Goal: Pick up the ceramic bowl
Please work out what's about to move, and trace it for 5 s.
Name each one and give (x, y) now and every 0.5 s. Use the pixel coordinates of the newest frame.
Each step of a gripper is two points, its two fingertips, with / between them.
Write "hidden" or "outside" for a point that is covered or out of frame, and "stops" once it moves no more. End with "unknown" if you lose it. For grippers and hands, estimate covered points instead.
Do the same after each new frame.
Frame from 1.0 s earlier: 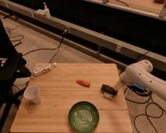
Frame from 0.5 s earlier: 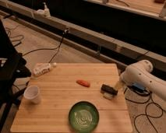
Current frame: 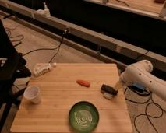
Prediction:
green ceramic bowl: (84, 117) (84, 117) (84, 117) (84, 117) (84, 117) (84, 117) (84, 117) (84, 117) (84, 117) (85, 114) (86, 111)
robot's right gripper: (116, 88)/(125, 77) (116, 88)/(125, 77) (116, 88)/(125, 77) (111, 89)/(117, 76) (100, 95)/(104, 80) (90, 103)/(91, 86) (90, 104)/(91, 87) (84, 110)/(84, 94) (83, 107)/(85, 94) (87, 101)/(89, 97) (90, 96)/(91, 95)

